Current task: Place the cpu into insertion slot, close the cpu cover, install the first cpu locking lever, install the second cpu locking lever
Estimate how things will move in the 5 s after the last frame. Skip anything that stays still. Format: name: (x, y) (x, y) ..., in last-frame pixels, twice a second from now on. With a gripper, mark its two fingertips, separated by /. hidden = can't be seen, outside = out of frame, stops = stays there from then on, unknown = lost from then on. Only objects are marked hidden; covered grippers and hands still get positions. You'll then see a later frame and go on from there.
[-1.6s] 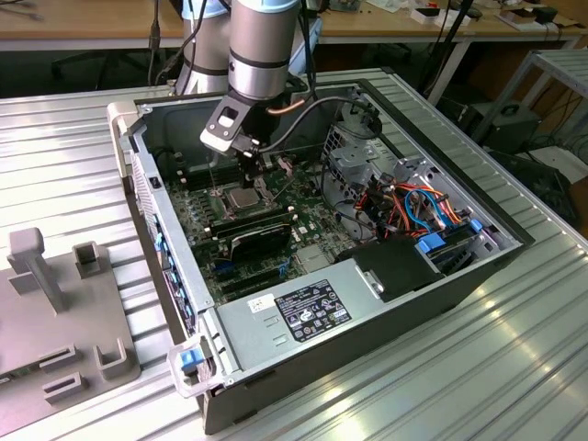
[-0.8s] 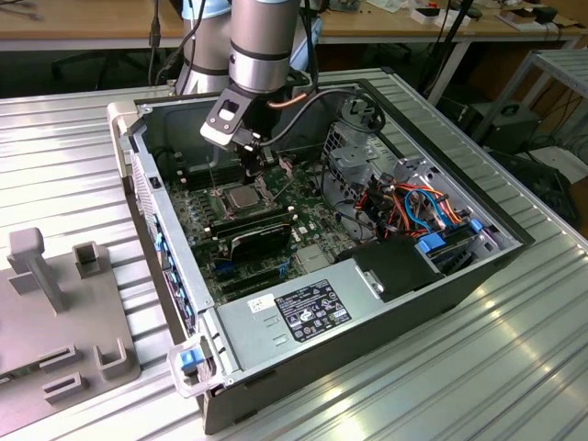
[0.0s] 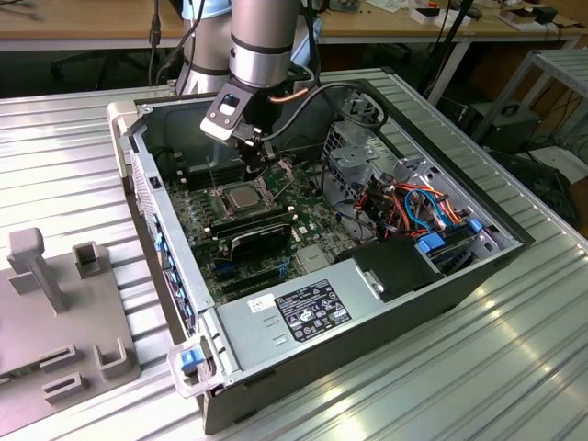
gripper: (249, 177)/(249, 177) (250, 177)/(249, 177) (250, 177)/(250, 177) (256, 176)/(255, 176) (259, 175)/(259, 175) (260, 171)/(260, 170) (261, 167)/(261, 167) (266, 166)/(265, 165) (270, 164)/(270, 164) (274, 163)/(274, 163) (276, 161)/(276, 161)

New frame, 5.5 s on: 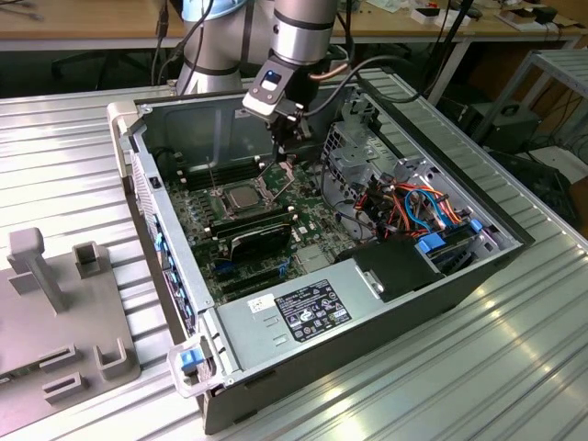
gripper: (279, 159)/(279, 159) (284, 157)/(283, 157) (289, 155)/(289, 155) (296, 153)/(296, 153) (298, 153)/(298, 152) (298, 153)/(298, 153) (299, 153)/(298, 153) (300, 154)/(300, 153) (300, 155)/(300, 155) (299, 160)/(298, 160) (298, 162)/(298, 162)

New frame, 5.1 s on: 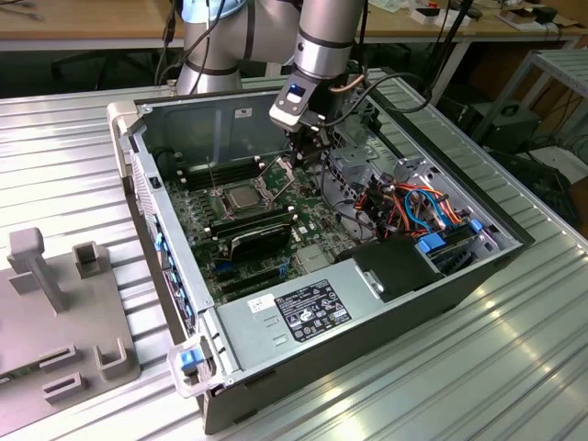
metal CPU socket cover: (276, 179) (274, 179) (273, 178) (272, 178) (271, 177) (270, 177) (268, 177) (267, 177) (261, 181) (253, 187) (245, 192)
gripper: (297, 163)/(297, 163) (294, 166)/(294, 165) (289, 168)/(289, 168) (287, 168)/(286, 168) (285, 169)/(285, 169) (283, 169)/(283, 169) (281, 170)/(281, 169) (278, 170)/(278, 170) (275, 171)/(274, 171) (271, 172)/(271, 171) (267, 173)/(267, 172)

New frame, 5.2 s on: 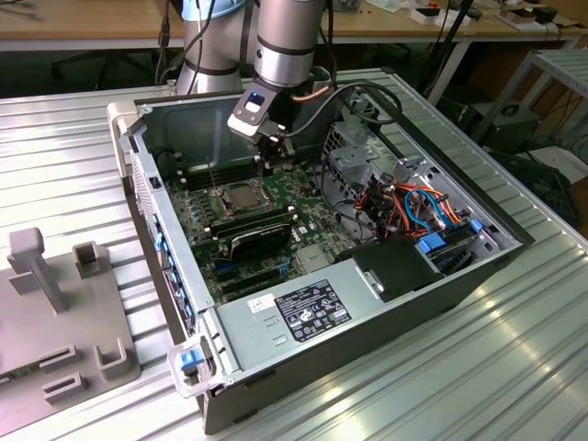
gripper: (267, 173)/(267, 172) (264, 174)/(264, 173) (257, 176)/(257, 175) (248, 180)/(248, 180) (244, 182)/(244, 182) (241, 185)/(241, 185) (240, 185)/(240, 185) (237, 188)/(237, 188) (234, 191)/(234, 191) stops

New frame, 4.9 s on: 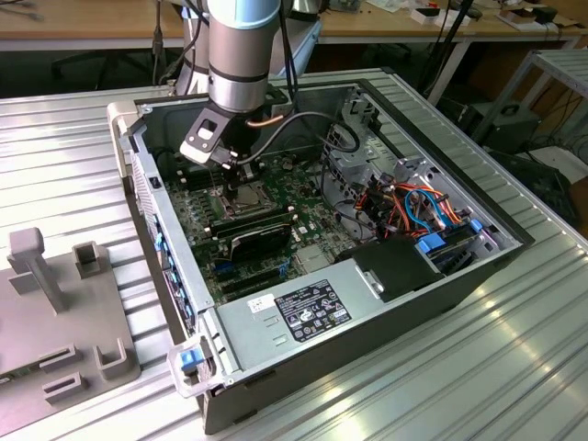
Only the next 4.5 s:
gripper: (232, 193)/(232, 193) (232, 191)/(232, 191) (233, 190)/(233, 190) (241, 188)/(240, 188) (242, 188)/(242, 188) (242, 188)/(242, 188) (242, 188)/(242, 187) (243, 184)/(243, 184) stops

